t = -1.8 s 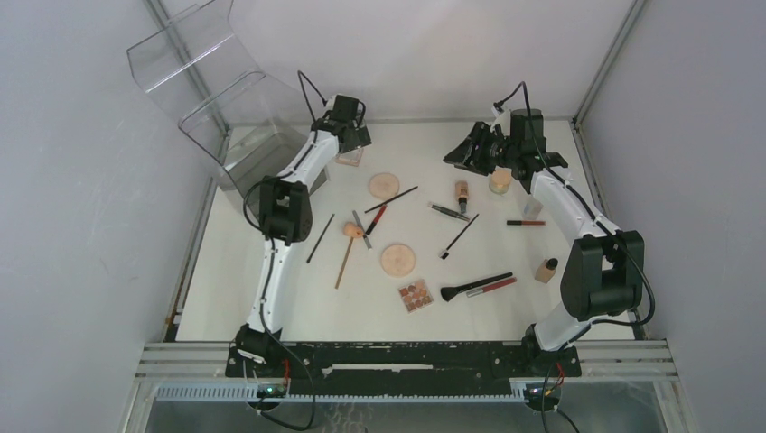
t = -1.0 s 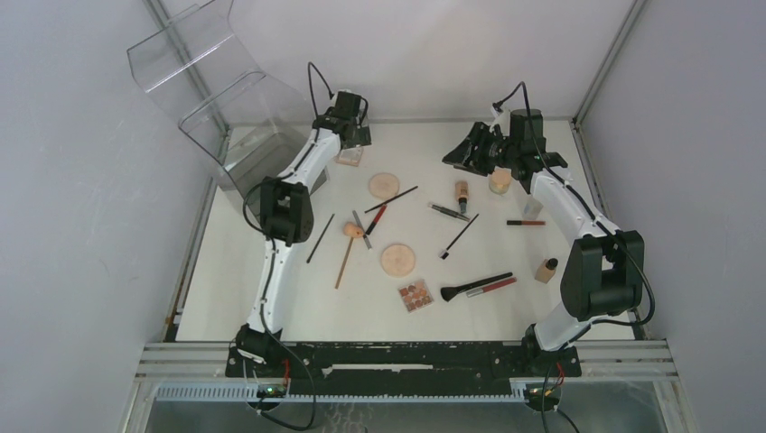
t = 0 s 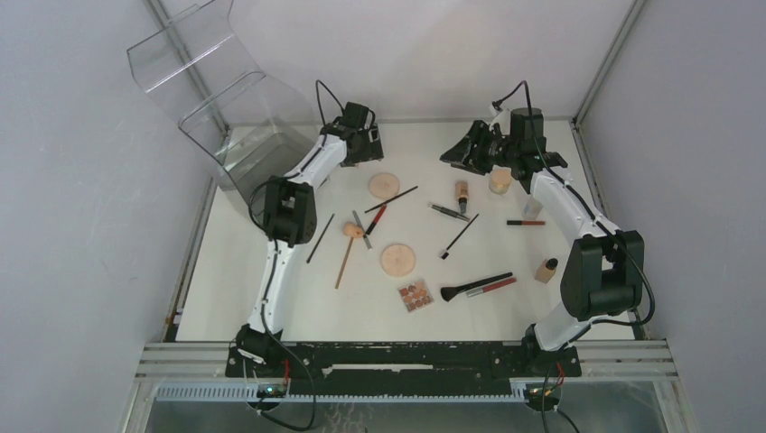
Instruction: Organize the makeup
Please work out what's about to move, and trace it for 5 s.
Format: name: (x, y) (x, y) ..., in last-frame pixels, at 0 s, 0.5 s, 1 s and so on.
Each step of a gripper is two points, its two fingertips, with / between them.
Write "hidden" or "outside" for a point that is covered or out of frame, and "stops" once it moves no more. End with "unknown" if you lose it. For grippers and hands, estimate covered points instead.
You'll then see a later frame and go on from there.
robot's left gripper: (356, 165)/(380, 159) (360, 167)/(387, 163) (351, 148)/(377, 141) (359, 157)/(381, 149) (361, 163)/(384, 154) (363, 169)/(389, 164) (344, 145)/(372, 139) (345, 157)/(370, 151) (345, 168)/(367, 161) (345, 176)/(371, 169) (346, 170)/(374, 169)

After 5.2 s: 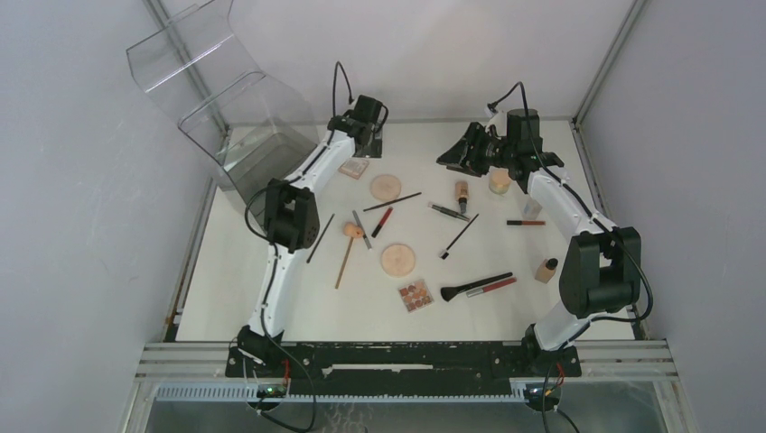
robot's left gripper: (339, 154)/(368, 155) (349, 135)/(380, 142) (281, 113)/(325, 116) (244, 172)/(287, 167) (234, 175)/(277, 165) (236, 178)/(278, 167) (233, 179)/(276, 168) (233, 185)/(275, 174) (228, 191)/(269, 178) stops
robot's right gripper: (437, 160)/(446, 165) (422, 168)/(426, 170) (364, 135)/(377, 139) (357, 147)/(369, 155) (353, 148)/(364, 157) (350, 144)/(361, 153) (349, 141)/(360, 151) (337, 160)/(345, 170) (349, 153)/(360, 162) (359, 138)/(369, 149) (340, 155)/(349, 165)

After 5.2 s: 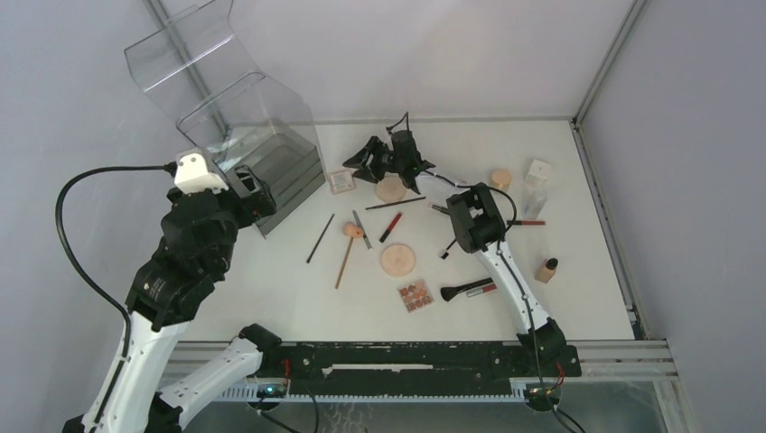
orange makeup sponge: (353, 230) (353, 230) hidden hidden hidden (353, 230) hidden hidden (375, 233) (419, 231) (426, 216)
robot's left gripper: (226, 193)/(267, 180) (247, 197)/(289, 188) (288, 234)/(326, 236) (323, 249)/(357, 253) (340, 263)/(366, 266) (326, 246)/(355, 245) (336, 230)/(358, 230) (345, 226)/(354, 226) (369, 223)/(369, 223) (403, 226)/(425, 233) (368, 211)/(393, 215)
robot's right gripper: (343, 165)/(352, 174) (393, 141)/(404, 148) (453, 212)/(472, 216) (461, 208)/(481, 212) (447, 211)/(466, 216) (442, 211)/(460, 216) (441, 211)/(459, 217) (441, 214)/(458, 219) (439, 217)/(457, 222) (446, 219)/(464, 225) (476, 203)/(496, 210)

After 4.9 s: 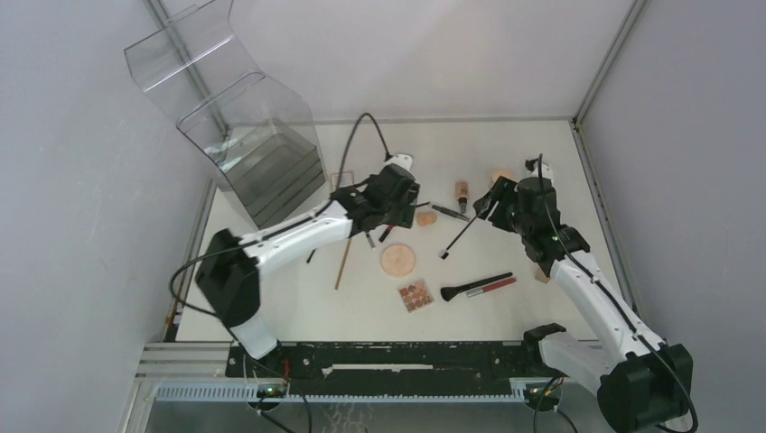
slim tan makeup brush: (343, 262) (343, 262) (342, 263) (339, 264) hidden hidden hidden (255, 167) stops
robot's left gripper: (383, 210)/(408, 215) (338, 251)/(364, 253) (335, 268)/(353, 267) (340, 264)/(340, 264) (311, 204)/(311, 204) (262, 158)/(263, 158) (229, 130)/(264, 134) (281, 166)/(311, 171) (312, 227)/(334, 229) (322, 240)/(326, 240) (312, 231)/(312, 231)

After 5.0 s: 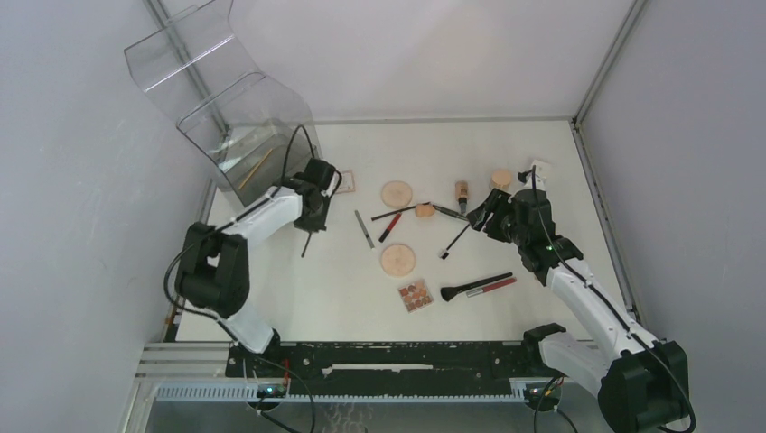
thin dark makeup pencil: (311, 231) (312, 228) (346, 286) (357, 299) (362, 304) (357, 300) (347, 292) (329, 251) (312, 218) (325, 212) (326, 206)
robot's left gripper: (312, 230)/(312, 230) (273, 170)/(273, 170) (263, 149)/(264, 150) (333, 233)/(347, 241) (365, 287)/(385, 301) (369, 300)/(377, 306) (355, 295)/(355, 295) (322, 210)/(322, 210) (274, 154)/(274, 154) (287, 166)/(295, 170) (319, 197)/(334, 209)
robot's right gripper: (468, 215)/(486, 222) (472, 214)/(490, 221) (476, 215)/(494, 221) (475, 216)/(494, 223) (470, 219)/(489, 225) (482, 224)/(501, 233) stops

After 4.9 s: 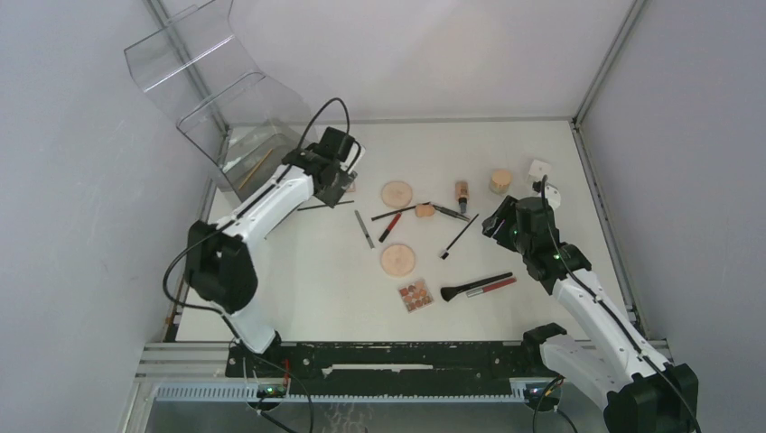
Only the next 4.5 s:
robot's left gripper: (312, 189)/(328, 200) (328, 198)/(339, 212) (326, 195)/(336, 207) (330, 202)/(340, 213) (330, 212)/(339, 222) (331, 198)/(340, 210) (330, 194)/(337, 207) (331, 204)/(336, 214) (336, 208)/(337, 210) (336, 210)/(341, 219)

